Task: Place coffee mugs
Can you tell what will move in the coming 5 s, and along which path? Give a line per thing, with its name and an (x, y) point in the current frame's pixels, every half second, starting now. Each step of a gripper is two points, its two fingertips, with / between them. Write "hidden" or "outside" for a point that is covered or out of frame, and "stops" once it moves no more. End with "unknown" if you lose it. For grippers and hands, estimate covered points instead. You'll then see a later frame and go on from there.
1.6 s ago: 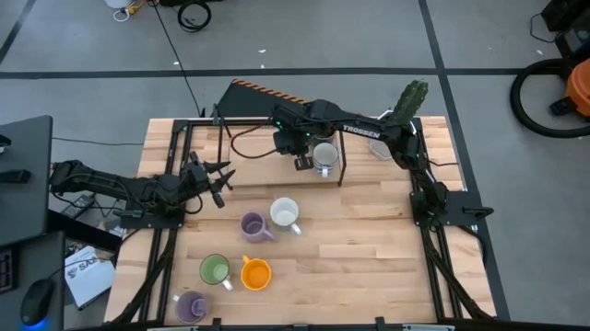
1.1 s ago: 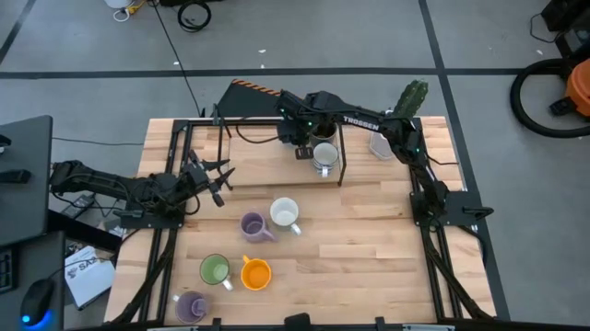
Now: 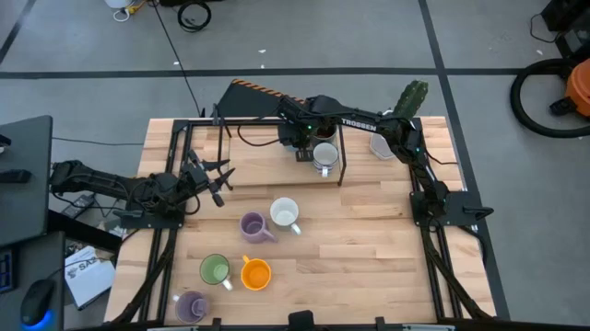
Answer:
white mug: (285, 214) (285, 214) (285, 214) (285, 214) (285, 214) (285, 214) (285, 214) (285, 214) (285, 214) (285, 214) (284, 202)
robot's right gripper: (294, 146)/(293, 144) (293, 147)/(293, 143) (291, 146)/(291, 142) (289, 146)/(289, 143) (289, 146)/(290, 142) (288, 146)/(290, 137) (281, 166)/(281, 155) (281, 194)/(279, 184) (275, 204)/(273, 194) (282, 205)/(281, 197) (283, 189)/(284, 188)

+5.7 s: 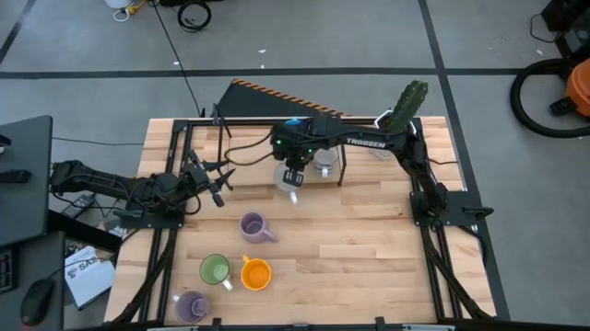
white mug: (289, 179) (293, 162) (296, 158) stops
robot's left gripper: (231, 161)/(235, 168) (231, 161)/(235, 168) (231, 161)/(235, 168) (231, 161)/(235, 168) (231, 161)/(235, 168) (231, 161)/(235, 168) (232, 162)/(236, 170) (237, 173)/(239, 181) (240, 178)/(243, 184) (244, 197)/(245, 205) (238, 212)/(238, 220)
robot's right gripper: (290, 167)/(290, 166) (297, 148)/(298, 147) (301, 148)/(303, 145) (301, 145)/(304, 141) (301, 142)/(303, 137) (290, 150)/(292, 144) (294, 177)/(295, 170) (299, 178)/(300, 172) (296, 177)/(297, 171) (298, 177)/(299, 171) (294, 174)/(295, 168)

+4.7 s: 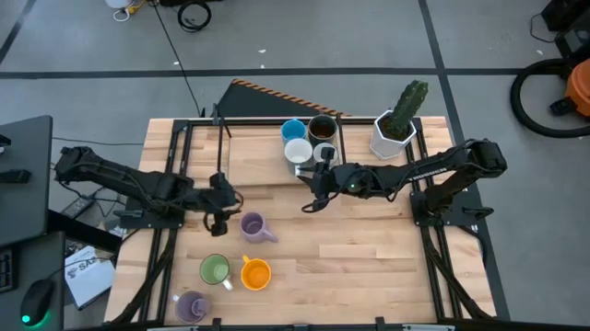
purple mug: (255, 228) (255, 228) (255, 228) (255, 228) (255, 228) (255, 228) (254, 228) (253, 222) (252, 211) (250, 200) (251, 192)
robot's left gripper: (241, 203)/(241, 211) (235, 210)/(234, 219) (237, 213)/(232, 219) (247, 215)/(239, 223) (250, 219)/(241, 225) (250, 224)/(240, 230) (245, 229)/(240, 232) (244, 238)/(242, 239) (249, 229)/(248, 231) (239, 212)/(239, 213) (241, 203)/(240, 205)
robot's right gripper: (297, 175)/(298, 169) (293, 175)/(294, 169) (294, 177)/(294, 171) (295, 178)/(295, 172) (296, 180)/(296, 173) (295, 183)/(296, 177) (296, 183)/(296, 177) (296, 183)/(296, 177) (307, 184)/(308, 177) (314, 182)/(315, 176) (318, 178)/(319, 172)

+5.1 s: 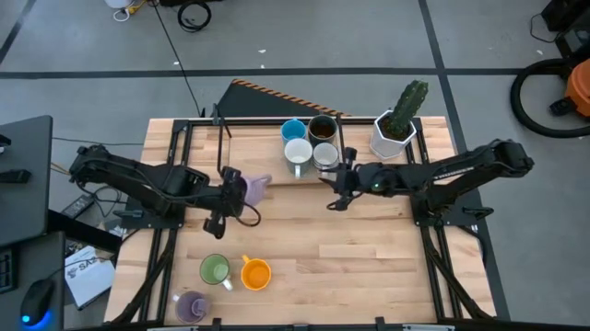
purple mug: (252, 190) (251, 166) (253, 154) (260, 143) (266, 139) stops
robot's left gripper: (242, 200)/(241, 202) (248, 177)/(248, 179) (257, 157)/(258, 159) (264, 139)/(265, 140) (273, 139)/(274, 140) (274, 140)/(275, 142) (274, 140)/(277, 143) (272, 138)/(276, 144) (273, 114)/(277, 120) (274, 115)/(279, 121) (268, 112)/(272, 118)

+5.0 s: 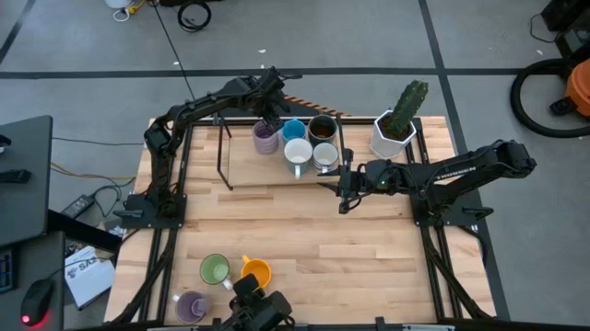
robot's left gripper: (268, 112)/(272, 118) (265, 107)/(269, 114) (244, 111)/(248, 118) (245, 130)/(246, 137) (252, 132)/(252, 140) (256, 134)/(256, 141) (257, 141)/(256, 150) (256, 209)/(256, 218) (253, 249)/(254, 259) (263, 267)/(263, 277) (263, 286)/(265, 296)
robot's right gripper: (317, 183)/(317, 176) (317, 183)/(317, 176) (316, 185)/(317, 179) (317, 186)/(317, 179) (317, 186)/(317, 179) (317, 186)/(317, 179) (316, 185)/(316, 179) (316, 177)/(316, 171) (314, 176)/(315, 170) (316, 181)/(317, 175) (323, 205)/(324, 198)

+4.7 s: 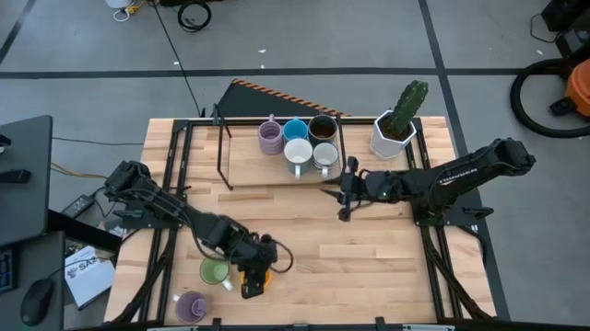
orange mug: (255, 273) (255, 272) (255, 272) (255, 271) (253, 260) (248, 236) (244, 202) (242, 173) (241, 154) (242, 144) (243, 138)
robot's left gripper: (263, 274)/(263, 284) (264, 283)/(266, 293) (262, 279)/(265, 289) (263, 276)/(266, 285) (261, 281)/(262, 281) (248, 251)/(248, 251) (247, 219)/(247, 219) (248, 180)/(248, 181) (243, 159)/(243, 160) (244, 149)/(244, 149) (244, 146)/(244, 147)
robot's right gripper: (320, 188)/(321, 182) (325, 210)/(325, 203) (325, 212)/(326, 206) (324, 212)/(325, 205) (324, 212)/(325, 205) (324, 211)/(325, 205) (325, 205)/(325, 198) (322, 194)/(324, 187) (319, 182)/(320, 176) stops

